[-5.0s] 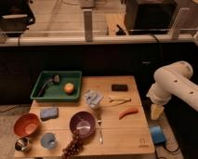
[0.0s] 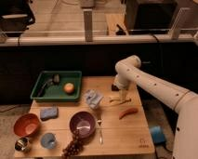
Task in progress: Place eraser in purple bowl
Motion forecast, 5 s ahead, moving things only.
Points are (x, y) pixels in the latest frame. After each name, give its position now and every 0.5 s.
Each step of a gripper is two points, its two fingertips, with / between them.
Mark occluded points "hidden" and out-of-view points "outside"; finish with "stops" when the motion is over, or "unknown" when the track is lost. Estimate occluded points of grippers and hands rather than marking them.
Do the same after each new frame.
robot's right gripper: (121, 100)/(113, 84) (119, 98)/(110, 83) (119, 97)/(109, 83) (119, 97)/(110, 83) (120, 98)/(111, 84) (120, 99)/(111, 86) (120, 96)/(112, 83) (120, 88)/(112, 74) (120, 89)/(113, 74) (121, 90)/(114, 76) (122, 91)/(115, 77)

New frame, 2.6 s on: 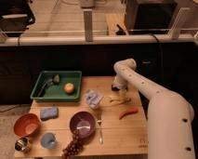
robot's right gripper: (120, 99)/(111, 86) (121, 95)/(112, 81) (119, 88)/(112, 74) (120, 89)/(113, 75) (121, 90)/(115, 76) (122, 91)/(115, 77) (122, 92)/(116, 78) (120, 89)/(118, 82) (120, 86)/(119, 84) (121, 84)/(120, 83) (121, 82)/(121, 81)

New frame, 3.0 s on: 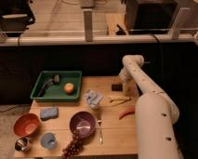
black rectangular eraser: (119, 88) (119, 88) (118, 87) (117, 87) (116, 87) (115, 87) (114, 87) (114, 87) (113, 86) (111, 87) (108, 89)
robot's right gripper: (122, 92)/(116, 78) (120, 89)/(118, 82) (120, 86)/(119, 84) (121, 84)/(120, 83) (121, 82)/(121, 81) (120, 81)/(120, 80) (120, 80)/(120, 79) (119, 81)/(118, 80) (117, 82)/(116, 81) (114, 84)/(113, 83) (111, 86)/(110, 85)

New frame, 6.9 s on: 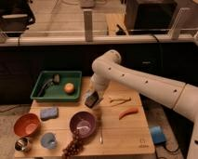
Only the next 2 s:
black rectangular eraser: (92, 99) (86, 109) (84, 114) (84, 122) (84, 123)
robot's right gripper: (95, 93)/(94, 92) (93, 106)/(81, 100) (96, 111)/(75, 104) (94, 112)/(73, 107) (94, 112)/(72, 108)

